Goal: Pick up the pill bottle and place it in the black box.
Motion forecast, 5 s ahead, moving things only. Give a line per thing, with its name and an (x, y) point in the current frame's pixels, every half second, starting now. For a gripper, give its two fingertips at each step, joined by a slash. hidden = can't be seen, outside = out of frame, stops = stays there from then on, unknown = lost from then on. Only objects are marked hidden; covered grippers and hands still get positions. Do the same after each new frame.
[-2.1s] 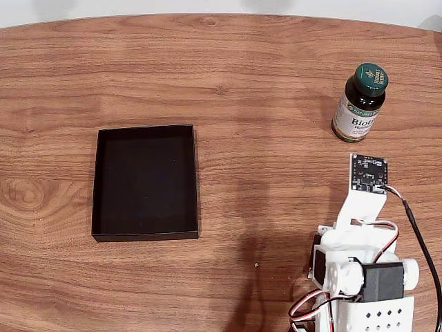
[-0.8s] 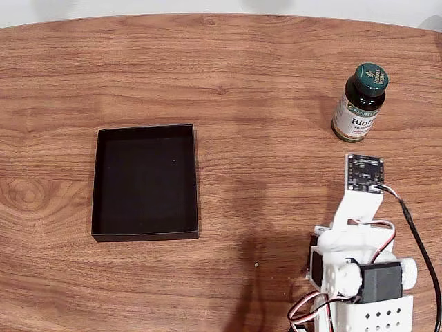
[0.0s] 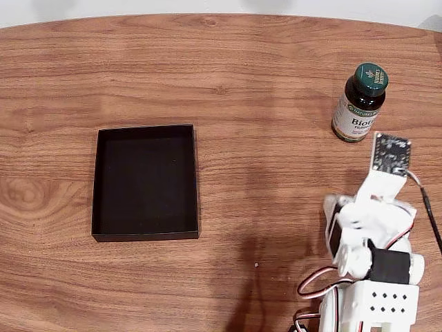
green-capped pill bottle: (360, 104) (360, 104) (360, 104) (360, 104) (360, 104) (360, 103) (360, 98) (351, 101) (322, 87) (264, 86) (197, 121)
gripper: (433, 42)/(411, 38) outside/(419, 27) outside/(418, 29) outside/(406, 14) (441, 26)/(386, 7) (426, 22)/(373, 7) (426, 20)/(389, 8) (415, 27)/(379, 17) (384, 10)/(338, 4) (323, 10)/(271, 14) (242, 28)/(189, 45)

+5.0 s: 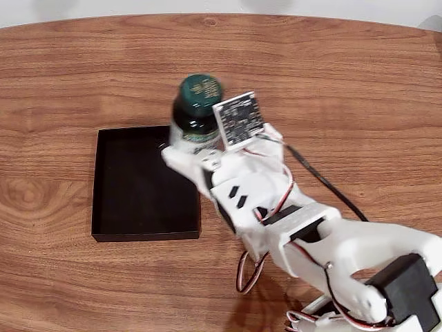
green-capped pill bottle: (197, 121) (148, 163) (135, 171) (133, 167) (134, 164) (137, 160) (146, 155) (153, 151) stops
gripper: (242, 28)/(189, 45) (189, 74)/(141, 101) (171, 94)/(129, 122) (171, 96)/(130, 122) (176, 95)/(115, 133) (196, 75)/(115, 120) (253, 18)/(173, 46) outside (412, 19)/(352, 12) outside/(420, 31) (438, 65)/(438, 65)

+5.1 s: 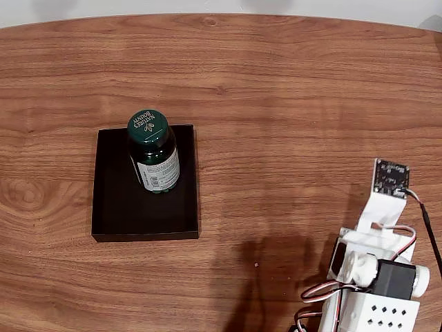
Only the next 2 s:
gripper: (435, 72)/(435, 72) (424, 73)/(424, 73) (410, 68)/(410, 68) stops

